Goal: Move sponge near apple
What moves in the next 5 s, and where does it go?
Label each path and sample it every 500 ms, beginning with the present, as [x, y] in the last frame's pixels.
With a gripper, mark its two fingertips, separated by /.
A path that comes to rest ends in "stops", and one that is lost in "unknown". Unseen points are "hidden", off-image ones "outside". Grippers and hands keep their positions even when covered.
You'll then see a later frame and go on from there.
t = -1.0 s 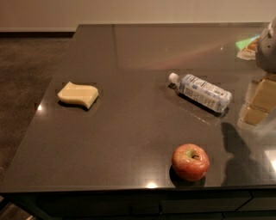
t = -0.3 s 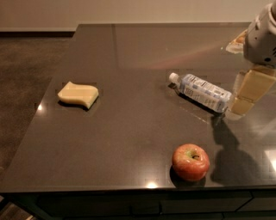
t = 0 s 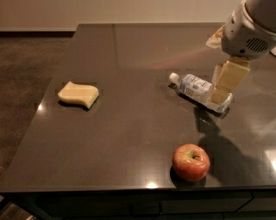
yellow sponge: [78, 95] [78, 95] [78, 95] [78, 95] [78, 95] [78, 95] [78, 95] [78, 95] [78, 95] [78, 94] [90, 90]
robot gripper: [212, 107]/[208, 44] [179, 98]/[176, 43] [147, 95]/[147, 47] [124, 100]/[128, 53] [108, 105]/[114, 58] [93, 110]/[100, 62] [84, 112]/[93, 65] [80, 112]/[89, 67] [78, 111]/[87, 72] [85, 104]/[88, 80] [100, 98]/[100, 81]

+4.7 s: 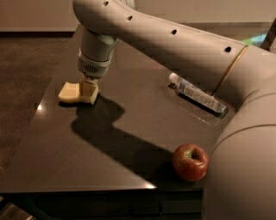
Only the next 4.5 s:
yellow sponge: [78, 93] [96, 89] [114, 85] [135, 88] [153, 91] [166, 96] [175, 102] [180, 110] [181, 116] [179, 118]
robot gripper: [87, 101]/[88, 83] [107, 97]/[107, 80] [126, 92]/[125, 77] [148, 94]/[144, 80] [168, 97]/[161, 82] [182, 101]/[174, 85] [192, 106]/[182, 90] [199, 113]/[188, 96] [200, 119]/[188, 101] [198, 122]/[185, 103]

